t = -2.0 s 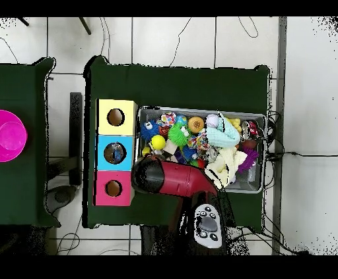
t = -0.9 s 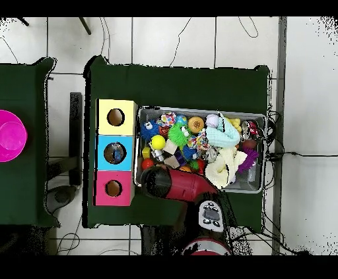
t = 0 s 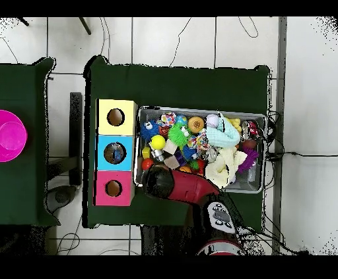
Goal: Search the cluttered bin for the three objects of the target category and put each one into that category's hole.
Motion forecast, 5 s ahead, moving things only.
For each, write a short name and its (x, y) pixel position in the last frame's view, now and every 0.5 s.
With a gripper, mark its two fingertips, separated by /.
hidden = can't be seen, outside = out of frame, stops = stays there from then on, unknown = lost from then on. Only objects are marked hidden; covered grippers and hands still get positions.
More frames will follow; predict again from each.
gripper: (160, 170)/(170, 174) (158, 167)/(168, 171) (157, 168)/(166, 172) (159, 167)/(169, 170) (160, 165)/(168, 167) (160, 165)/(168, 167) (164, 167)/(164, 167) (164, 173)/(164, 173) (167, 170)/(167, 170) (173, 148)/(173, 148) (172, 134)/(172, 134)

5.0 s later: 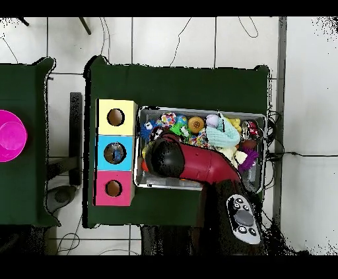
gripper: (171, 131)/(171, 131) (166, 122)/(166, 122) (160, 115)/(160, 115) (145, 111)/(145, 111) (131, 111)/(131, 111) (131, 111)/(131, 111) (133, 121)/(133, 121) (131, 130)/(131, 130) (124, 128)/(124, 128) stops

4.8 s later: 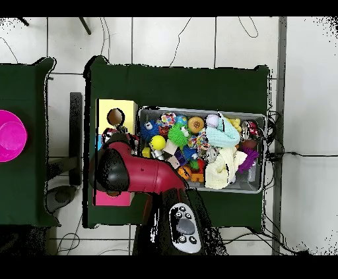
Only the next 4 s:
gripper: (126, 127)/(126, 127) (121, 131)/(121, 131) (117, 136)/(117, 136) (118, 138)/(118, 138) (127, 143)/(127, 143) (134, 144)/(134, 144) (134, 144)/(134, 144) (133, 144)/(133, 144) (140, 136)/(140, 136)

